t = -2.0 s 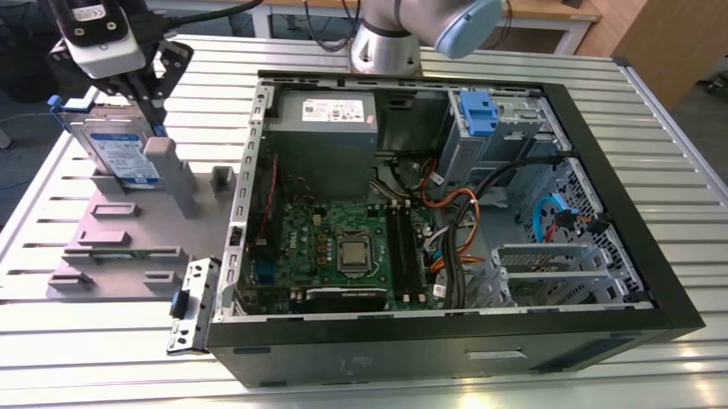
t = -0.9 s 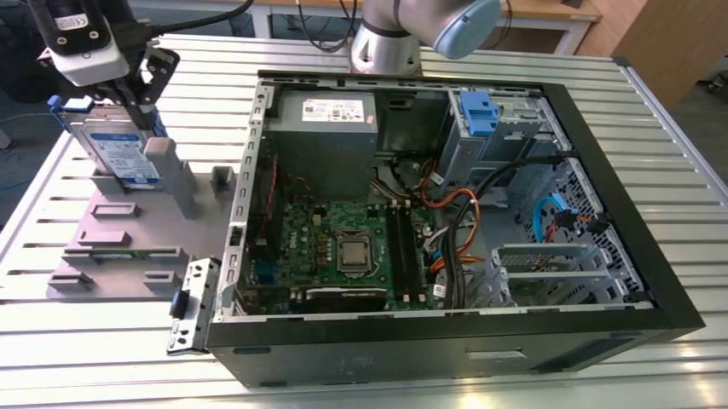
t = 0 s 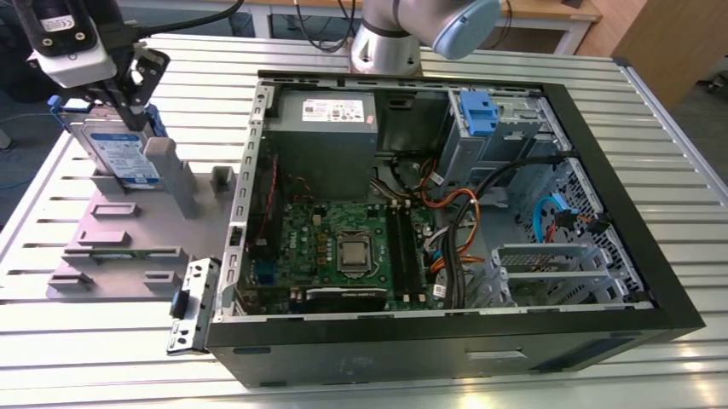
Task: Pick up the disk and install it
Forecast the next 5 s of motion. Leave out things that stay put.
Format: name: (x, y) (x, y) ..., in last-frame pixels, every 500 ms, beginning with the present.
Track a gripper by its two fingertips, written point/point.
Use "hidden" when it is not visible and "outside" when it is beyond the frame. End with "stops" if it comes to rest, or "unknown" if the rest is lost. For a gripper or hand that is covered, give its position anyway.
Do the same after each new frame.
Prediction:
gripper: (153, 144)/(153, 144) (152, 144)/(152, 144) (151, 145)/(151, 145) (150, 145)/(150, 145) (149, 145)/(148, 145) (146, 145)/(146, 145) (144, 145)/(143, 145) (141, 144)/(141, 144) (138, 144)/(138, 144) (134, 144)/(133, 144) (132, 144)/(131, 144)

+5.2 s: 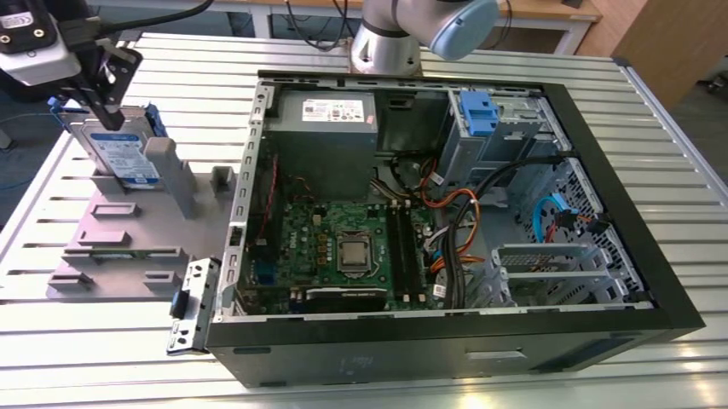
gripper: (131, 144)/(131, 144) (127, 144)/(126, 144) (122, 145)/(122, 145) (115, 145)/(115, 145) (111, 145)/(111, 145) stops

